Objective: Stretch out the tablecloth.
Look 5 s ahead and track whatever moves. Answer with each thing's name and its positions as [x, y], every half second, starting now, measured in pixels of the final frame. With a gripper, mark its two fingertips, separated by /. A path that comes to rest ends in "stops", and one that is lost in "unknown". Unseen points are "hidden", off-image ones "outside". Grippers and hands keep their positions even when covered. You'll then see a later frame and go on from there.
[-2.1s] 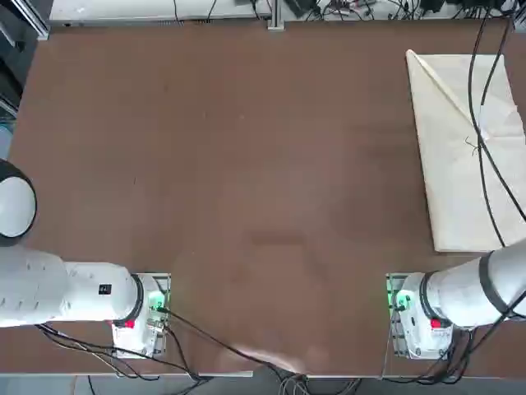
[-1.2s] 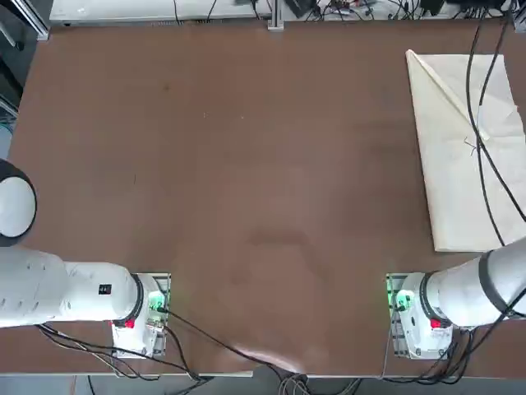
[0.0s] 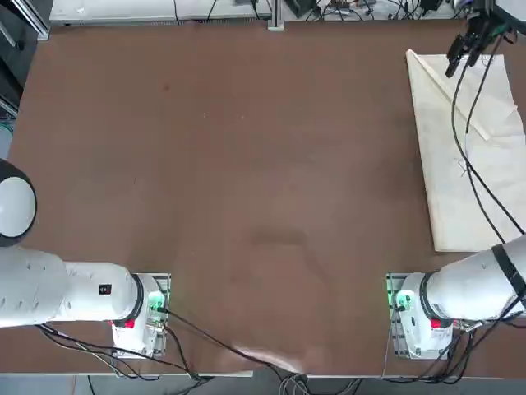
right gripper: [449, 76]/[471, 65] [460, 91]/[479, 82] [472, 105]/[487, 99] [483, 120]/[496, 116] [494, 137]/[504, 136] [497, 146]/[506, 146] [484, 143]/[494, 146] [480, 143]/[488, 147] [480, 141]/[485, 144] [479, 137]/[482, 139] [476, 134]/[479, 136]

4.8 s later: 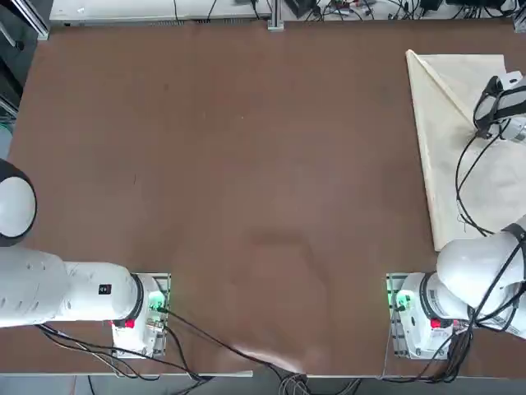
cream tablecloth: [473, 154] [473, 154] [473, 153] [472, 153] [470, 152] [468, 151] [465, 151] [463, 150] [461, 149] [457, 148] [452, 149]
right gripper: [478, 136]/[481, 138] [474, 132]/[478, 134] [462, 125]/[464, 128] [439, 118]/[441, 121] [417, 112]/[419, 114] [394, 100]/[396, 103] [381, 102]/[383, 105] [371, 106]/[374, 109] [367, 99]/[369, 102] [360, 89]/[362, 91] [352, 80]/[355, 83]

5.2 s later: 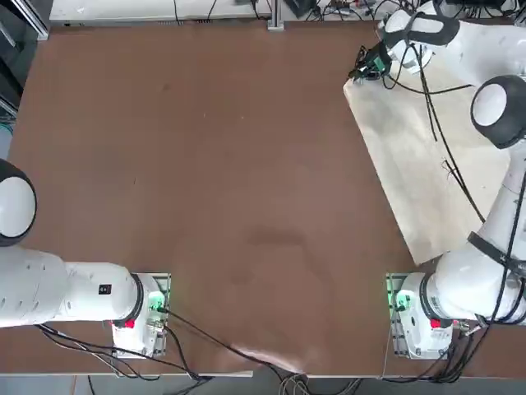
cream tablecloth: [449, 151] [446, 152] [443, 153] [441, 153] [439, 153] [437, 153] [435, 153] [433, 153] [431, 153] [428, 153] [426, 153]
right gripper: [348, 76]/[351, 79] [347, 72]/[350, 75] [345, 68]/[348, 72] [344, 64]/[347, 69] [343, 60]/[346, 66] [338, 59]/[341, 65] [334, 58]/[337, 64] [329, 58]/[333, 64] [322, 60]/[325, 65] stops

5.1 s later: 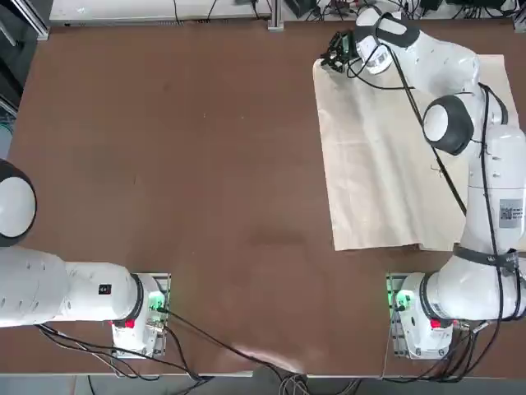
right gripper: [320, 58]/[322, 64] [319, 56]/[322, 62] [318, 55]/[321, 62] [317, 53]/[320, 63] [317, 49]/[319, 65] [317, 45]/[319, 67] [328, 33]/[331, 58] [348, 12]/[354, 39] outside outside outside

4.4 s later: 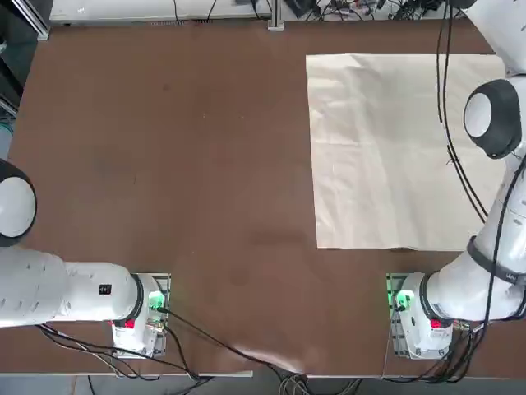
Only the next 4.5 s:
right gripper: outside outside outside [394, 160]/[405, 163] [397, 172]/[403, 174] [386, 173]/[391, 176] [374, 175]/[380, 177] [383, 139]/[394, 143] [399, 91]/[417, 97] [410, 55]/[434, 63]

